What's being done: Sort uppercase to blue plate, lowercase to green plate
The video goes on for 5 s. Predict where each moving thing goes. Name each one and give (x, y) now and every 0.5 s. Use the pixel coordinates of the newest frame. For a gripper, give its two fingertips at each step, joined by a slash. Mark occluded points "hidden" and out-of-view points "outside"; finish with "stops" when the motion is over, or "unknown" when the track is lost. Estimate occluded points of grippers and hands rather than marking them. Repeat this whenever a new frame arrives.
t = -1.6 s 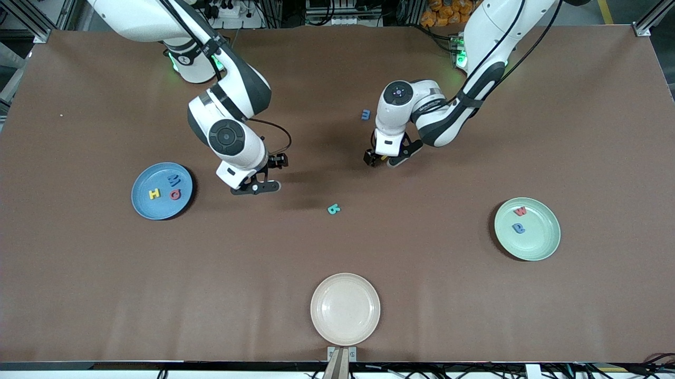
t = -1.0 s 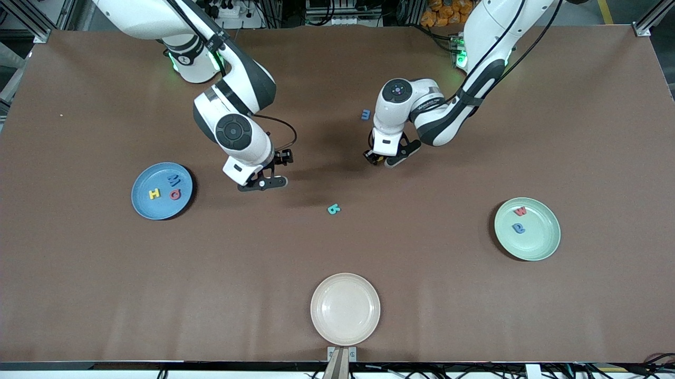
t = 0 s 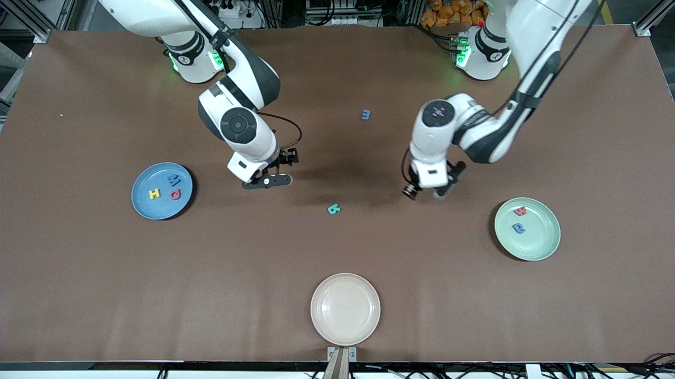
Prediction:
robot's left gripper: (415, 200)/(421, 192) (485, 228)/(489, 218) (515, 231)/(519, 221) (514, 236)/(524, 213) (519, 240)/(531, 217) (522, 234)/(537, 211) (517, 228)/(533, 206) (511, 224)/(529, 203) (512, 221)/(531, 200) (508, 221)/(527, 200) (497, 220)/(517, 200)
robot's right gripper: (266, 166)/(290, 163) (299, 172)/(322, 171) (310, 190)/(329, 196) (319, 207)/(338, 214) (323, 212)/(342, 219) (323, 211)/(342, 218) (323, 205)/(340, 211) stops

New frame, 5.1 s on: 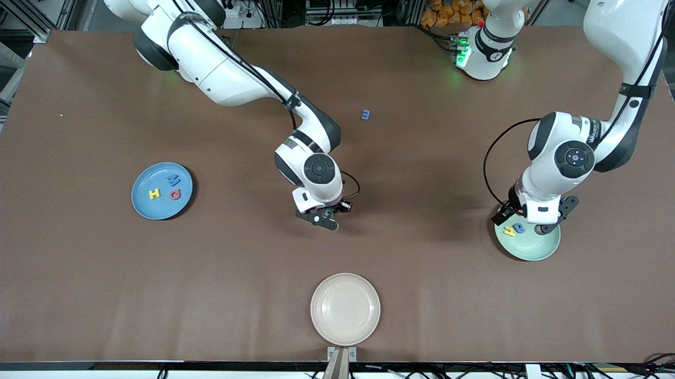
robot's left gripper: (497, 220)/(517, 200) (498, 220)/(517, 200) (473, 210)/(495, 190) (394, 168)/(417, 153) (347, 129)/(373, 122) (340, 123)/(365, 123) (348, 118)/(372, 119) (353, 118)/(377, 120) (354, 113)/(378, 117) stops
robot's right gripper: (328, 207)/(336, 209) (324, 209)/(332, 212) (298, 215)/(307, 215) (255, 218)/(264, 215) (201, 204)/(210, 200) (166, 185)/(174, 180) (138, 180)/(145, 174) (143, 176)/(152, 169) (136, 178)/(159, 166) (124, 183)/(155, 173) (100, 181)/(139, 170)

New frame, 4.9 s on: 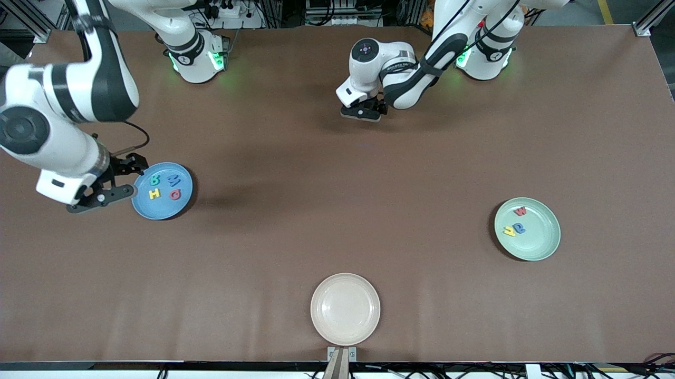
robot's left gripper: (353, 112)/(376, 116) (353, 112)/(376, 116) (357, 114)/(368, 116) (358, 116)/(365, 116) (363, 140)/(370, 139) (424, 188)/(430, 183) (520, 218)/(524, 211) (556, 220)/(563, 210) (543, 224)/(559, 205) (525, 224)/(547, 206) (525, 209)/(554, 195)
robot's right gripper: (103, 183)/(140, 172) (74, 176)/(115, 167) (52, 167)/(98, 159) (51, 160)/(96, 155) (50, 160)/(95, 155) (45, 158)/(90, 154) (43, 153)/(88, 151) stops

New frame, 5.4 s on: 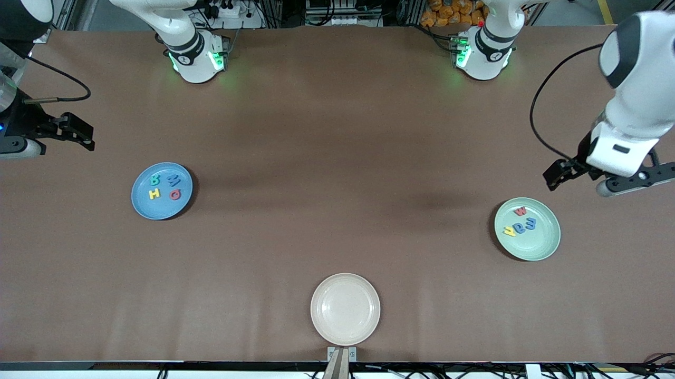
robot's left gripper: (551, 188)/(589, 178) (563, 142)/(608, 141) (580, 124)/(629, 125) (582, 124)/(631, 125) (581, 124)/(630, 125) (581, 125)/(629, 126) (581, 125)/(630, 126) (580, 125)/(628, 126) (583, 126)/(631, 127) (580, 128)/(628, 129) (572, 130)/(619, 133)
robot's right gripper: (48, 151)/(92, 147) (48, 151)/(92, 147) (48, 151)/(92, 147) (48, 150)/(92, 147) (48, 150)/(92, 147) (48, 150)/(92, 147) (48, 150)/(92, 147) (48, 150)/(92, 147) (48, 150)/(92, 147) (45, 150)/(89, 147) (34, 145)/(74, 147)

